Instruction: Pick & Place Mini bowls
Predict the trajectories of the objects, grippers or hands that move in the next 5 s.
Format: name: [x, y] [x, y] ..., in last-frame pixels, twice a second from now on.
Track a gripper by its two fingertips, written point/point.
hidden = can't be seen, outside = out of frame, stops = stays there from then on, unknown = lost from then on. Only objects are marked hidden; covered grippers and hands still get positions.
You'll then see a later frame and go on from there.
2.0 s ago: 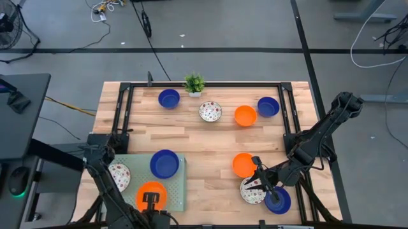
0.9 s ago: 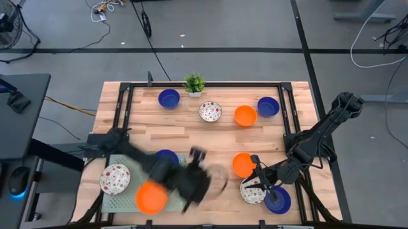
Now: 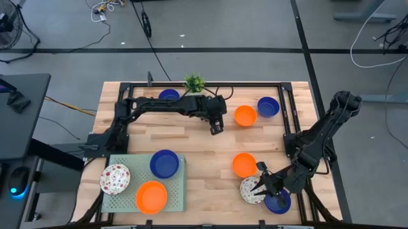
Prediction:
white floral bowl: hidden hidden hidden hidden hidden hidden hidden hidden [224, 113] [200, 140] [169, 174]
robot's left gripper: [219, 118]/[219, 118] [214, 118]/[215, 126] [214, 119]/[214, 124] [213, 117]/[214, 122] [212, 120]/[212, 122] [213, 121]/[213, 124] [213, 120]/[214, 123] [214, 121]/[214, 122] [223, 125]/[223, 125] [214, 156]/[214, 156] [163, 193]/[163, 194]

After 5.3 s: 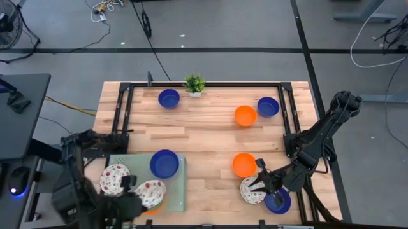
white floral bowl: [151, 194] [162, 179] [146, 158] [142, 158] [141, 157] [156, 147] [163, 134] [159, 133] [162, 146] [183, 143] [200, 154]
white floral bowl: [115, 179] [115, 179] [115, 179] hidden hidden hidden [105, 185] stops
robot's left gripper: [148, 209]/[148, 209] [156, 195]/[156, 196] [141, 173]/[141, 173] [128, 178]/[128, 178] [139, 169]/[139, 170] [157, 167]/[157, 167] [165, 148]/[165, 149] [153, 151]/[153, 152] [153, 152]/[153, 152] [182, 157]/[182, 157] [196, 171]/[196, 172]
robot's right gripper: [250, 191]/[248, 187] [247, 187]/[246, 183] [247, 187]/[246, 183] [247, 187]/[245, 183] [246, 185]/[244, 181] [246, 185]/[244, 181] [245, 185]/[244, 181] [245, 185]/[244, 181] [240, 181]/[239, 176] [231, 169]/[230, 164] [223, 169]/[219, 158]

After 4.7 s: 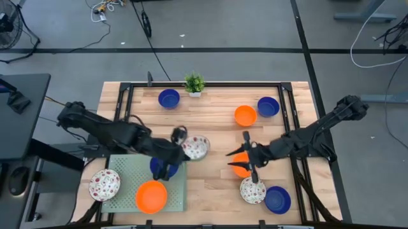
white floral bowl: [196, 148] [203, 158] [208, 159] [211, 148] [213, 142] [215, 140] stops
white floral bowl: [105, 185] [105, 185] [105, 185] [105, 185] [105, 185] [105, 185] [105, 185] [105, 185] hidden hidden [122, 177]
robot's left gripper: [190, 161]/[190, 161] [197, 172]/[197, 172] [201, 168]/[201, 168] [205, 148]/[204, 154] [187, 124]/[189, 131] [154, 169]/[154, 170] [131, 188]/[131, 188] [111, 189]/[111, 189] [124, 179]/[124, 179] [133, 172]/[133, 172] [138, 174]/[138, 174]
robot's right gripper: [227, 164]/[226, 156] [220, 171]/[215, 162] [219, 170]/[219, 170] [221, 160]/[220, 160] [215, 151]/[215, 151] [221, 150]/[221, 149] [222, 154]/[220, 145] [224, 159]/[221, 148] [225, 161]/[221, 150] [224, 161]/[221, 150] [226, 163]/[222, 153]

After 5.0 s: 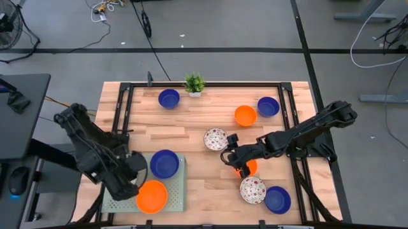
white floral bowl: [215, 139] [215, 139] hidden hidden hidden hidden hidden [210, 145] [182, 146] [160, 173] [152, 178]
robot's left gripper: [138, 174]/[138, 174] [203, 138]/[203, 138] [219, 136]/[218, 141] [219, 146]/[216, 153] [218, 144]/[217, 149] [218, 145]/[218, 148] [218, 145]/[218, 145] [218, 154]/[218, 155] [177, 160]/[177, 161] [151, 191]/[151, 191] [147, 194]/[147, 195]
robot's right gripper: [226, 163]/[222, 153] [241, 169]/[237, 157] [254, 180]/[250, 168] stops

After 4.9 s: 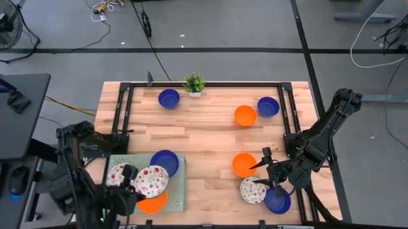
white floral bowl: [152, 181] [154, 164] [141, 170] [131, 175] [128, 177] [126, 177] [127, 173] [128, 170] [124, 170] [123, 174] [124, 174]
robot's left gripper: [145, 197]/[145, 197] [146, 179]/[146, 179] [133, 181]/[133, 182] [121, 191]/[121, 191] [120, 191]/[120, 192] [117, 192]/[117, 192] [121, 188]/[121, 188] [124, 184]/[124, 184] [120, 185]/[120, 187] [121, 189]/[120, 192] [123, 190]/[123, 192]
robot's right gripper: [253, 181]/[250, 169] [249, 178]/[247, 166] [245, 172]/[243, 160] [245, 172]/[243, 160] [244, 172]/[243, 160] [244, 175]/[242, 163] stops

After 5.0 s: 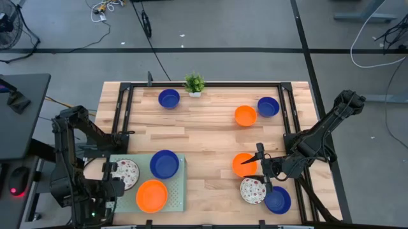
robot's left gripper: [123, 190]/[123, 192] [125, 184]/[125, 190] [127, 182]/[127, 186] [126, 192]/[126, 192] [125, 189]/[125, 189] [124, 189]/[124, 190] [135, 170]/[135, 170] [132, 174]/[132, 174] [133, 183]/[133, 183] [137, 176]/[137, 176] [156, 170]/[156, 171]

